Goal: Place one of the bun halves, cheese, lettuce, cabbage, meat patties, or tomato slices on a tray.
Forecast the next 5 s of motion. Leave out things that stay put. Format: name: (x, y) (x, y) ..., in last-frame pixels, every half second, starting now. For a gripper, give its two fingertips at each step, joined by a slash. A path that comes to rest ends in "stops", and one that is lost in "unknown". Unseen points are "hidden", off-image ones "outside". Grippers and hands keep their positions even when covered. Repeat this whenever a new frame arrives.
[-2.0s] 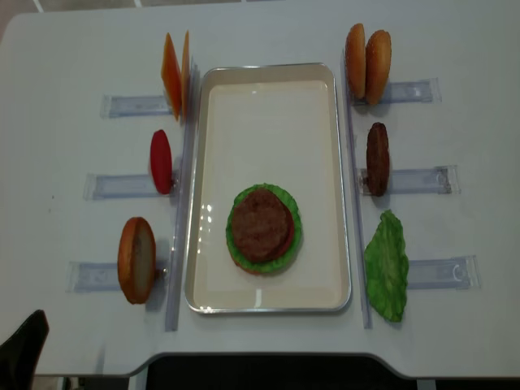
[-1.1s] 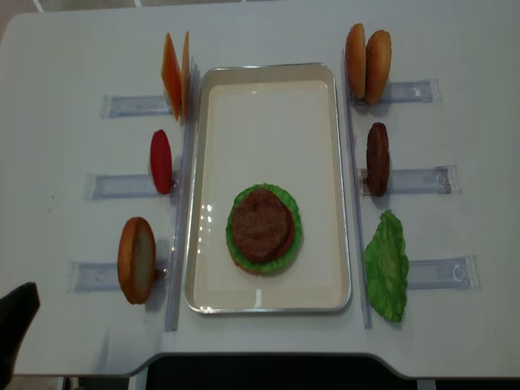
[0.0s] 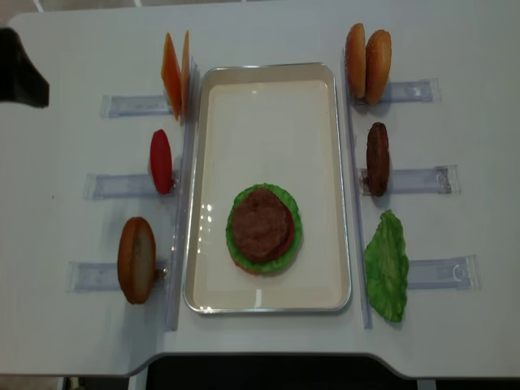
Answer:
robot's left gripper: outside/(36, 117) outside/(42, 5) (18, 7)/outside (42, 15)/(88, 8) (75, 18)/(122, 15) (144, 20)/(192, 18) (167, 33)/(215, 30) (181, 58)/(226, 55) (171, 55)/(216, 55) (180, 71)/(224, 70) (182, 73)/(224, 72)

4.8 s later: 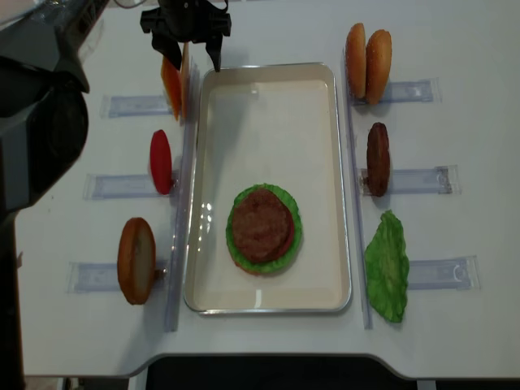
orange cheese slice: (185, 75) (187, 77) (190, 78) (191, 80) (191, 80) (190, 77) (189, 72) (188, 62) (187, 40) (189, 43) (190, 85)
robot's left gripper: (181, 73)/(225, 72) (189, 73)/(217, 72) (191, 73)/(215, 73) (193, 78)/(217, 78) (198, 78)/(212, 78) (204, 78)/(206, 78) (199, 73)/(201, 73) (192, 59)/(194, 59) (185, 25)/(187, 24) (193, 27)/(195, 26) (179, 82)/(182, 82)

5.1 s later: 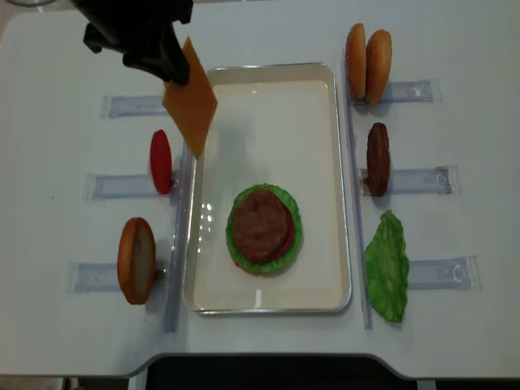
orange cheese slice: (190, 97) (213, 119) (245, 165) (261, 196) (263, 207) (262, 214) (260, 214) (259, 213) (256, 218) (254, 222) (254, 223)
robot's left gripper: (188, 89)/(191, 89) (222, 104)/(224, 103) (258, 151)/(260, 150) (274, 187)/(276, 186) (276, 194)/(278, 193) (276, 204)/(278, 203) (267, 205)/(269, 204) (265, 202)/(267, 202) (257, 213)/(263, 211) (248, 218)/(262, 213) (224, 219)/(258, 209)

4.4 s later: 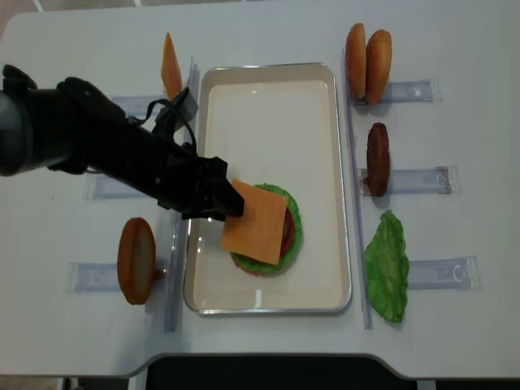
robot's left gripper: (250, 218)/(261, 214) (227, 221)/(260, 211) (196, 204)/(234, 199) (123, 180)/(168, 186) (76, 166)/(123, 173) outside/(40, 153) outside/(29, 197) outside/(24, 269) outside/(28, 304) outside/(39, 309) outside/(20, 307)

